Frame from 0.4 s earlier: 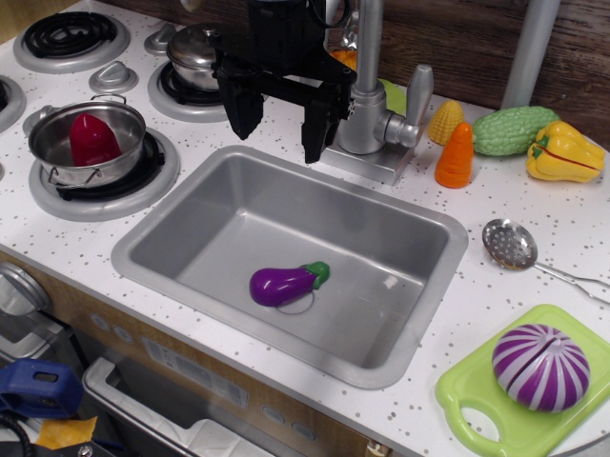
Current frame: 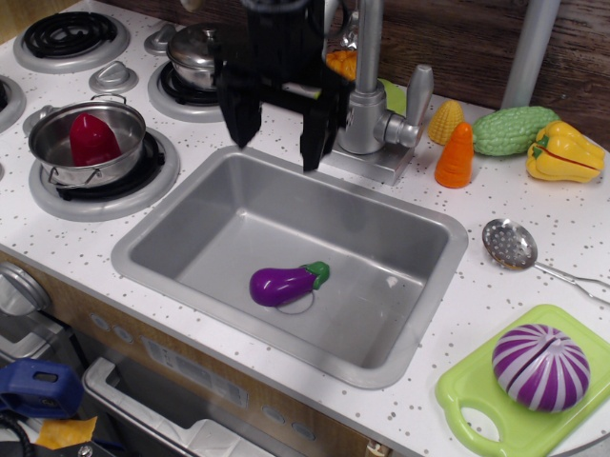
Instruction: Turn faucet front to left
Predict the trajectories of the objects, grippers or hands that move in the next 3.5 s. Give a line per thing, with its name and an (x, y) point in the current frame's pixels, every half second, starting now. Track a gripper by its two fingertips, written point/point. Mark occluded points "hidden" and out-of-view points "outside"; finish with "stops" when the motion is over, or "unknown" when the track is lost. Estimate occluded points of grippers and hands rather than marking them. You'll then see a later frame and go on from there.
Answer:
black robot gripper: (242, 147)/(310, 171) (274, 128)/(340, 154) (307, 109)/(371, 136) (326, 92)/(387, 120) (292, 82)/(347, 111) (271, 70)/(322, 99) (274, 61)/(320, 88) (274, 52)/(317, 81)

